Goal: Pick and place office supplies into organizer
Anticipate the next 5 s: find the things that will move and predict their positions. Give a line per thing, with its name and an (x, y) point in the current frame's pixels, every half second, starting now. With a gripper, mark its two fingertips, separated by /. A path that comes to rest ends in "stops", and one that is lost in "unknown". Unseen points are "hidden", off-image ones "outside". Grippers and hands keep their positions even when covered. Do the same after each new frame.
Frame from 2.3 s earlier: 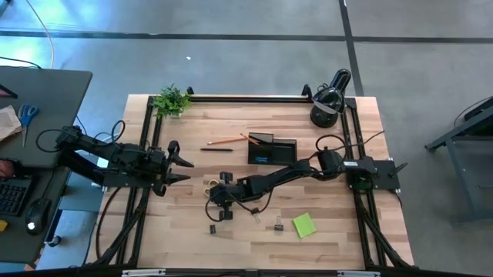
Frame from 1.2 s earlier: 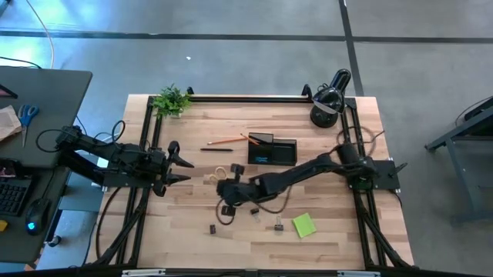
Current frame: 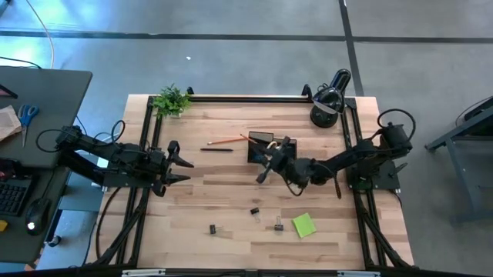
yellow-handled scissors: (269, 155) (269, 156) (269, 158) (269, 159) (269, 158) (267, 157) (256, 158) (243, 160) (230, 171) stops
robot's right gripper: (252, 147)/(253, 147) (264, 167)/(269, 163) (267, 172)/(275, 168) (260, 172)/(269, 167) (261, 168)/(268, 164) (262, 166)/(266, 165) (259, 171)/(262, 169) (260, 155)/(260, 155) (248, 163)/(250, 160) (222, 176)/(226, 171) (222, 171)/(224, 167)

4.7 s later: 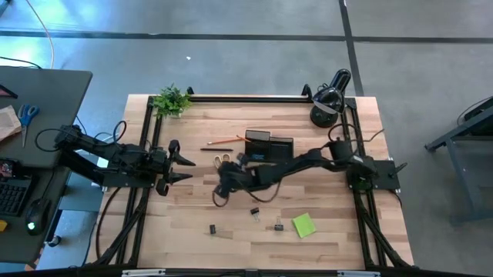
yellow-handled scissors: (230, 171) (229, 171) (228, 171) (227, 171) (225, 172) (223, 173) (221, 174) (222, 174) (221, 177) (221, 167) (231, 136)
robot's left gripper: (196, 166)/(193, 176) (195, 166)/(193, 176) (194, 166)/(192, 176) (194, 166)/(192, 176) (194, 166)/(192, 177) (194, 167)/(192, 177) (194, 167)/(191, 177) (194, 167)/(192, 177) (194, 167)/(192, 177) (190, 174)/(185, 184) (183, 175)/(177, 184)
robot's right gripper: (219, 173)/(222, 169) (213, 174)/(216, 168) (215, 167)/(217, 164) (215, 177)/(217, 173) (217, 193)/(218, 189) (208, 182)/(209, 178) (212, 182)/(212, 178) (212, 187)/(212, 183) (212, 188)/(212, 187) (205, 177)/(205, 176) (219, 138)/(220, 137)

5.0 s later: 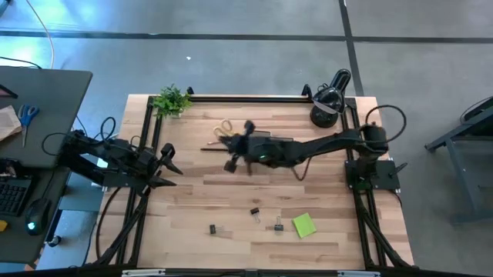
yellow-handled scissors: (231, 136) (252, 122) (250, 124) (249, 128) (249, 135) stops
robot's left gripper: (183, 175)/(177, 184) (186, 169)/(181, 179) (190, 169)/(187, 180) (191, 170)/(187, 180) (191, 170)/(187, 180) (194, 165)/(192, 176) (199, 168)/(197, 178) (204, 177)/(201, 187) (211, 184)/(208, 194) (208, 195)/(203, 204) (207, 197)/(201, 207)
robot's right gripper: (219, 138)/(220, 137) (245, 120)/(245, 119) (239, 124)/(239, 124) (237, 128)/(239, 125) (236, 135)/(239, 130) (241, 151)/(243, 146) (244, 182)/(246, 176) (252, 198)/(253, 193) (256, 207)/(258, 203) (249, 213)/(251, 208) (252, 216)/(258, 208)

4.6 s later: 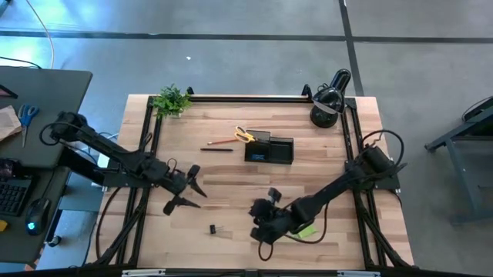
black binder clip: (255, 212) (255, 212) (255, 212) (255, 212) (255, 212) (255, 212) (255, 212) (255, 212) (255, 210) (255, 186) (254, 160)
robot's right gripper: (249, 213)/(251, 208) (252, 217)/(259, 209) (254, 216)/(261, 209) (252, 213)/(258, 206) (256, 200)/(260, 194) (256, 199)/(258, 195) (251, 201)/(257, 189) (247, 201)/(251, 191) (248, 200)/(250, 195) (247, 178)/(250, 172) (248, 156)/(251, 150)

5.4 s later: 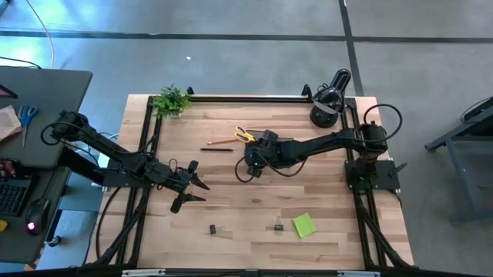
robot's left gripper: (209, 190)/(206, 200) (209, 191)/(205, 200) (207, 195)/(203, 204) (202, 199)/(199, 209) (201, 203)/(199, 213) (204, 215)/(202, 227) (205, 223)/(202, 233) (208, 217)/(207, 232) (212, 216)/(212, 234) (214, 220)/(214, 235) (213, 219)/(214, 232)
robot's right gripper: (251, 154)/(255, 146) (240, 176)/(243, 167) (236, 193)/(237, 184) (238, 196)/(237, 190) (246, 198)/(245, 192) (245, 203)/(245, 196) stops

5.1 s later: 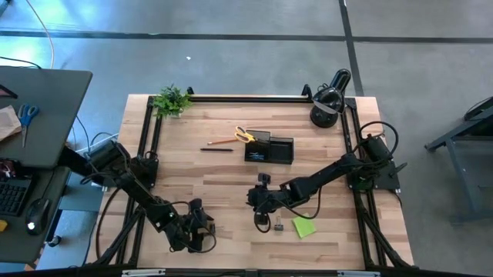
black binder clip: (214, 229) (215, 226) (219, 220) (231, 200) (256, 158) (257, 155) (258, 148) (258, 147) (258, 147) (259, 152) hidden
robot's left gripper: (213, 219)/(213, 231) (212, 220)/(212, 226) (213, 219)/(213, 226) (232, 200)/(232, 208) (253, 154)/(254, 161) (253, 150)/(253, 157) (252, 143)/(253, 150) (252, 142)/(253, 149) (252, 142)/(253, 149) (251, 140)/(253, 151) (248, 140)/(250, 152)
robot's right gripper: (246, 203)/(247, 196) (246, 203)/(247, 196) (250, 192)/(252, 186) (261, 185)/(264, 178) (263, 182)/(267, 175) (262, 182)/(265, 176) (253, 176)/(257, 170) (255, 179)/(258, 172) (254, 181)/(257, 174) (254, 181)/(257, 174) (256, 188)/(258, 181)

